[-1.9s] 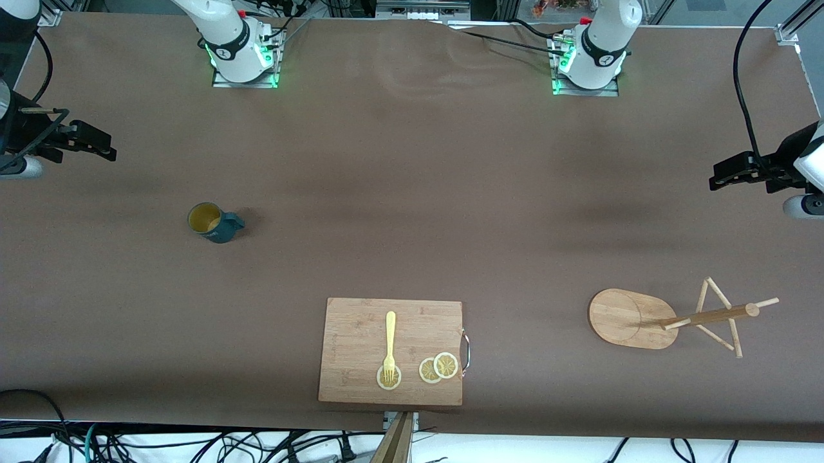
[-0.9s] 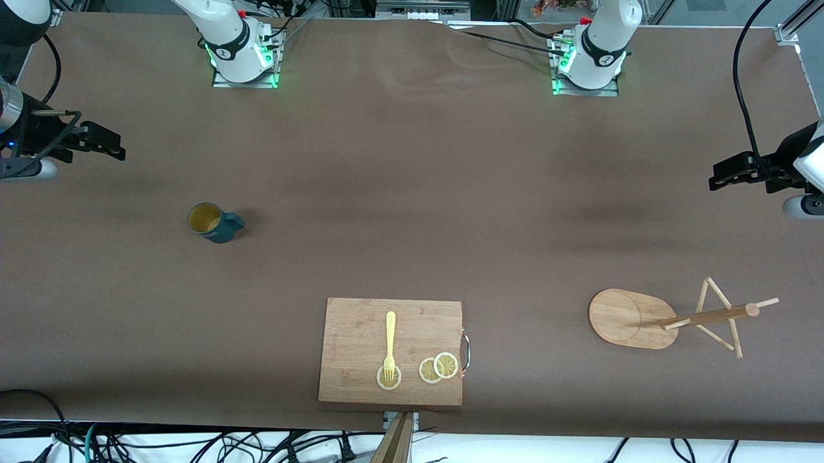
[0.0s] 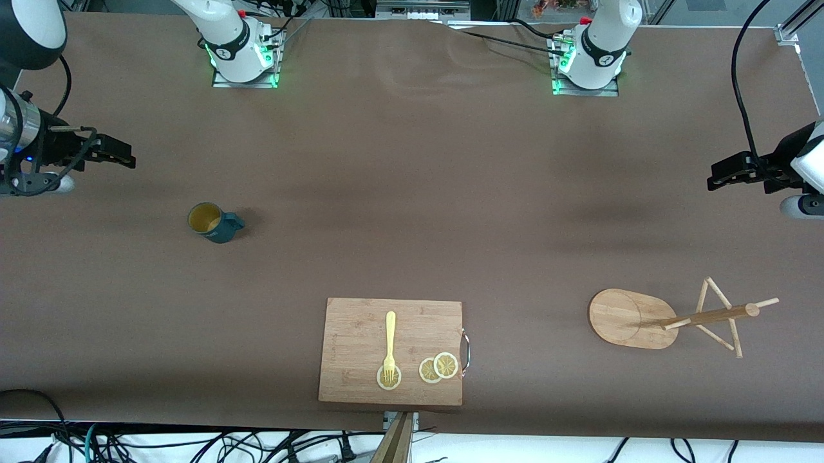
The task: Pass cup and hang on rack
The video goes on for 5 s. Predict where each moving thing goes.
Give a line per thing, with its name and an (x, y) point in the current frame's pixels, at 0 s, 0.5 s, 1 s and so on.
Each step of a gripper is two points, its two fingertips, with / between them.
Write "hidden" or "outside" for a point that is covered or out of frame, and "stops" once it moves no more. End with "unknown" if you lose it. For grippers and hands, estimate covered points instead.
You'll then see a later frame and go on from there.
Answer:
teal cup with yellow interior: (215, 223) (215, 223) (215, 223) (216, 222) (218, 221) (220, 220) (263, 214) (311, 208) (378, 202) (424, 202) (431, 209)
robot's left gripper: (710, 185)/(762, 187) (711, 185)/(763, 187) (710, 185)/(762, 187) (711, 185)/(762, 187) (711, 185)/(762, 187) (699, 184)/(751, 188) (701, 185)/(753, 188) (704, 185)/(756, 188) (700, 187)/(751, 190) (694, 188)/(745, 192) (666, 186)/(715, 193)
robot's right gripper: (85, 166)/(132, 164) (105, 189)/(148, 187) (144, 211)/(182, 209) (168, 221)/(202, 219) (183, 223)/(201, 221) (194, 220)/(195, 220) (206, 214)/(207, 214) (278, 208)/(280, 208) (375, 193)/(376, 193) (403, 196)/(405, 196) (409, 209)/(410, 209)

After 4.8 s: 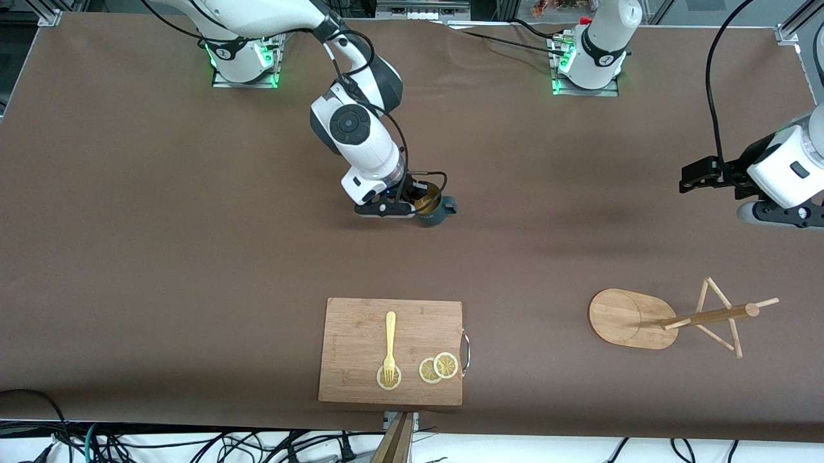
robot's left gripper: (683, 187)/(733, 193) (638, 179)/(686, 193) (613, 163)/(644, 198) (573, 173)/(584, 214) (533, 190)/(539, 229) (494, 201)/(498, 237) (476, 202)/(480, 236) (462, 201)/(468, 233) (453, 205)/(459, 237) (441, 204)/(448, 236) (439, 202)/(445, 233)
robot's right gripper: (410, 201)/(411, 201) (408, 210)/(410, 210) (406, 214)/(407, 214) (396, 210)/(420, 209) (316, 189)/(359, 188) (164, 182)/(214, 181) (85, 174)/(131, 171) (86, 171)/(132, 166) (47, 138)/(99, 135) (46, 154)/(97, 152) (73, 174)/(120, 170)

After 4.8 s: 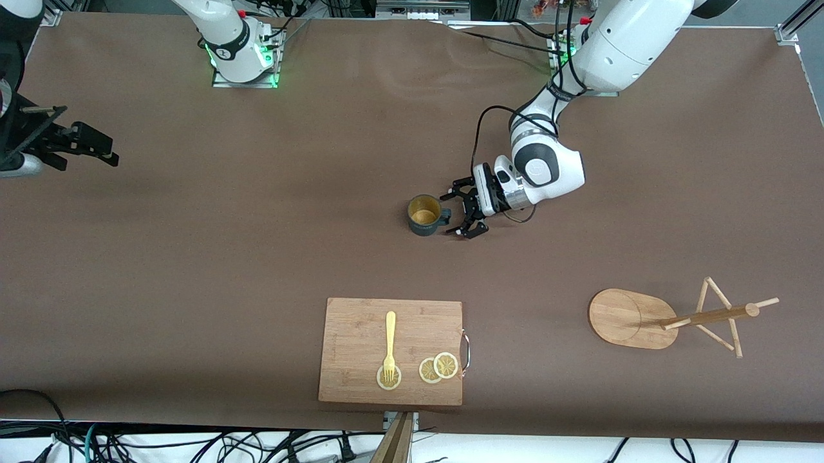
teal cup with yellow interior: (426, 215) (426, 215) (426, 215) (430, 216) (452, 222) (475, 227) (539, 217) (587, 205) (624, 210) (653, 221) (672, 239)
robot's left gripper: (438, 203)/(445, 234) (439, 201)/(446, 230) (438, 206)/(443, 228) (439, 215)/(440, 222) (455, 224)/(458, 231) (485, 219)/(487, 227) (548, 203)/(550, 211) (595, 184)/(595, 191) (634, 179)/(632, 185) (664, 190)/(659, 192) (683, 204)/(675, 205)
robot's right gripper: (67, 166)/(115, 162) (80, 181)/(126, 176) (84, 182)/(130, 176) (81, 182)/(128, 177) (84, 178)/(131, 172) (85, 175)/(132, 169) (86, 174)/(132, 168) stops

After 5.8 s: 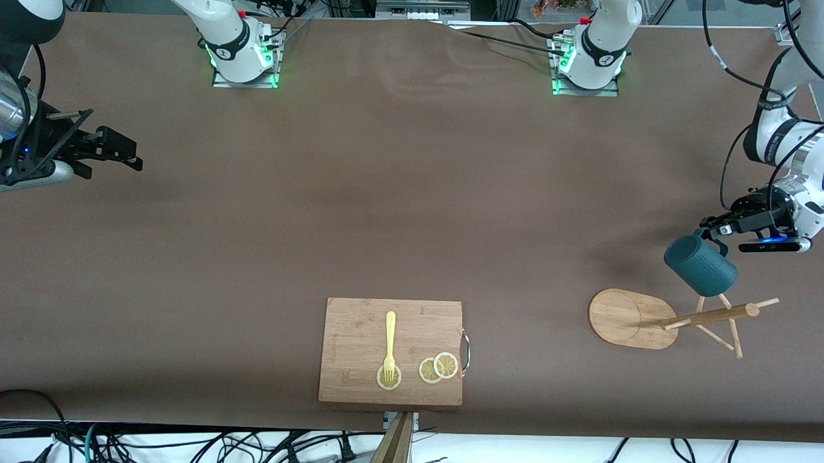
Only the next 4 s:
teal cup with yellow interior: (700, 265) (701, 272) (701, 279) (702, 286) stops
robot's left gripper: (707, 236)/(698, 236) (712, 249)/(702, 249) (718, 252)/(699, 253) (720, 237)/(680, 240) (701, 185)/(676, 193) (717, 174)/(713, 181) (702, 189)/(739, 197) (736, 188)/(788, 198) (720, 164)/(771, 167)
robot's right gripper: (92, 174)/(138, 166) (99, 178)/(147, 169) (89, 169)/(134, 163) (39, 136)/(88, 133) (46, 161)/(93, 160) (46, 163)/(93, 161) (63, 170)/(107, 167) (58, 170)/(104, 168) (63, 169)/(113, 169)

